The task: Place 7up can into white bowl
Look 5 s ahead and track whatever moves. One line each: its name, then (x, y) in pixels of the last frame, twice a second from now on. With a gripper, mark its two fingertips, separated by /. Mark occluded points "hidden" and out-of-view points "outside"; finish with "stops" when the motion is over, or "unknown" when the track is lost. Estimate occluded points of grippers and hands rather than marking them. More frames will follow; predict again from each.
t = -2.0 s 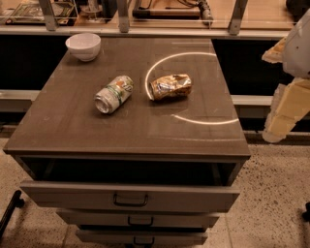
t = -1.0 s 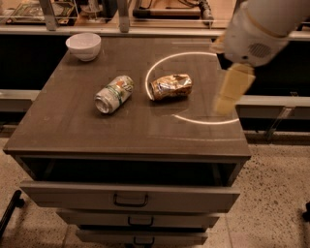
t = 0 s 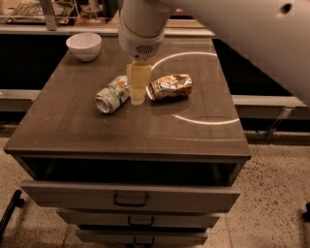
7up can: (114, 94) (114, 94) (114, 94) (114, 94) (114, 94) (114, 95) (114, 95) (113, 94) (113, 88) (112, 73) (111, 54)
robot gripper: (137, 102)/(136, 50) (134, 107)/(125, 59) (138, 108)/(121, 65) (138, 106)/(115, 72) (135, 103)/(114, 77) (131, 101)/(114, 81) (129, 100)/(115, 82) (128, 99)/(117, 82) (129, 92)/(119, 75) (130, 78)/(122, 62) (128, 60)/(122, 45)

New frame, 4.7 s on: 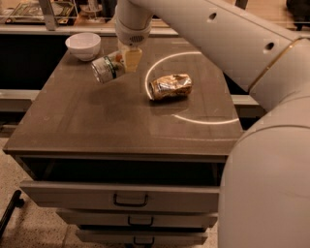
7up can: (112, 66) (110, 48) (106, 29) (102, 16) (97, 18) (90, 17) (86, 17) (83, 19) (82, 22) (83, 32) (83, 35)
robot gripper: (130, 71)/(122, 55) (128, 55)/(122, 41) (123, 38)/(119, 24) (119, 28)/(115, 14) (112, 29)/(108, 15) (105, 28)/(101, 14) (100, 27)/(96, 15) (97, 29)/(92, 17) (95, 31)/(89, 21) (97, 42)/(85, 26) (99, 45)/(85, 26)

